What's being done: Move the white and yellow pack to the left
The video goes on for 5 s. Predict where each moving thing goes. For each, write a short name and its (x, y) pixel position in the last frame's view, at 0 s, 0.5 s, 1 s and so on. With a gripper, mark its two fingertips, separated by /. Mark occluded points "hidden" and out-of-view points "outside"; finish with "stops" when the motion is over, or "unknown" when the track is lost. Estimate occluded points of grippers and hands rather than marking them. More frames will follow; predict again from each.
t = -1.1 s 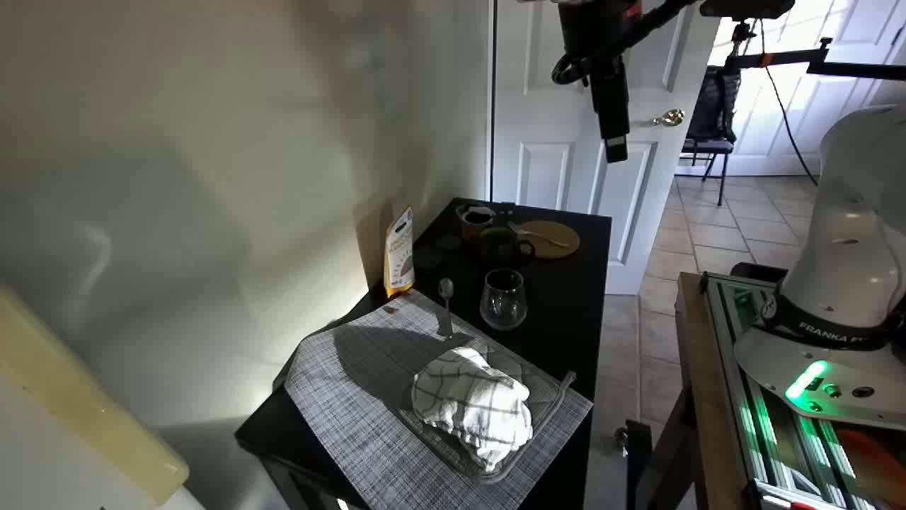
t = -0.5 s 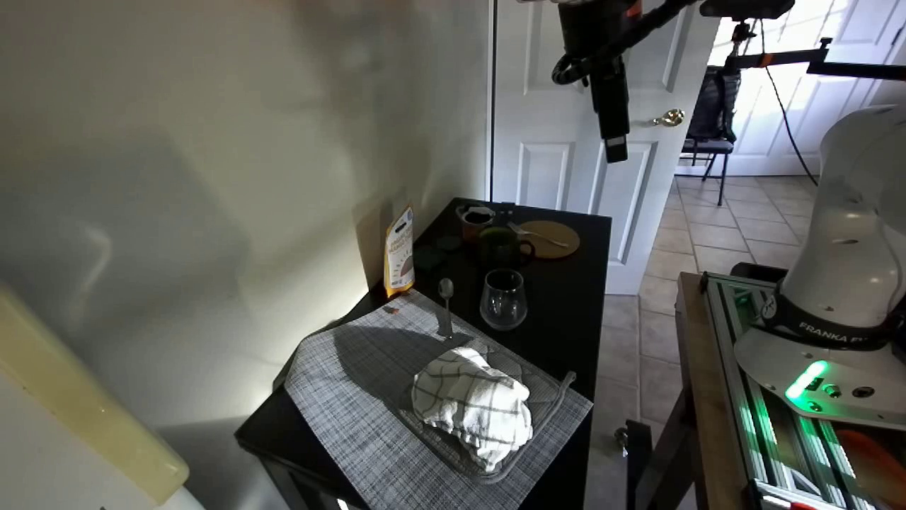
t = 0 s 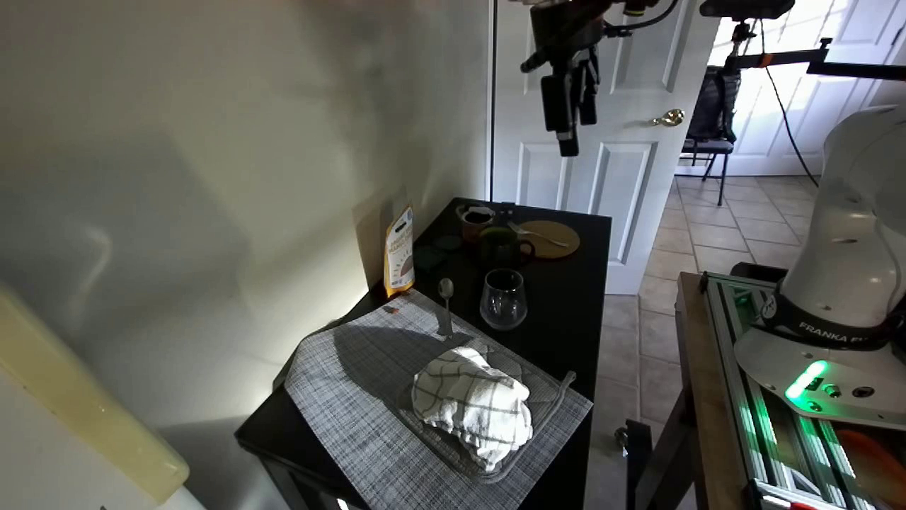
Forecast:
gripper: (589, 124)/(573, 154) (545, 109)/(511, 119) (534, 107)/(497, 114) (504, 117)/(461, 112) (460, 148)/(418, 133) (446, 188)/(405, 177) (434, 208)/(404, 201) (427, 214)/(401, 208) (420, 210)/(393, 204) (403, 218)/(400, 217) (402, 222)/(400, 222)

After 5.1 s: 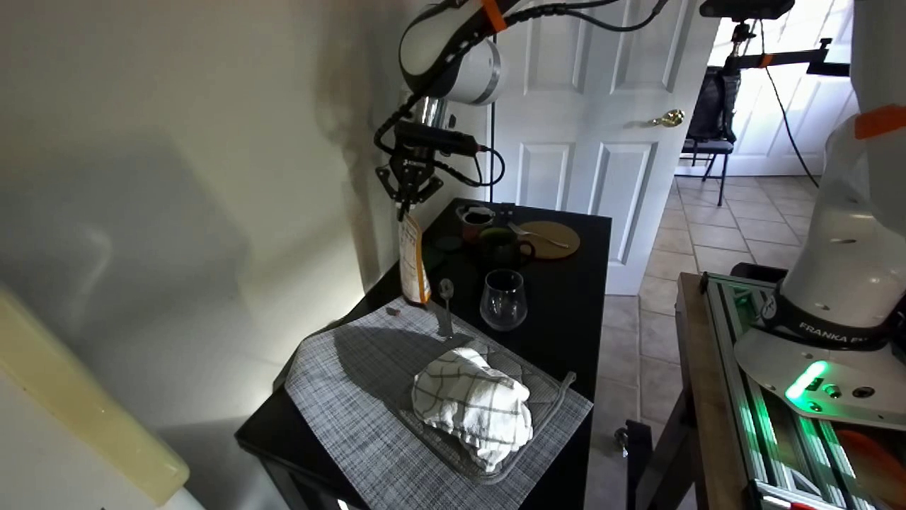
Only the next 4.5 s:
white and yellow pack: (413, 261) (418, 259) (418, 268) (384, 290) (347, 344) (328, 389) (318, 409) (323, 409) (336, 407) (350, 401)
gripper: (403, 220)/(402, 220) (401, 201)/(400, 201) (396, 224)/(394, 225) (358, 240)/(356, 240) (324, 298)/(322, 298) (304, 347)/(302, 348) (292, 359)/(290, 360) (297, 357)/(295, 358) (311, 355)/(309, 355) (332, 350)/(318, 355)

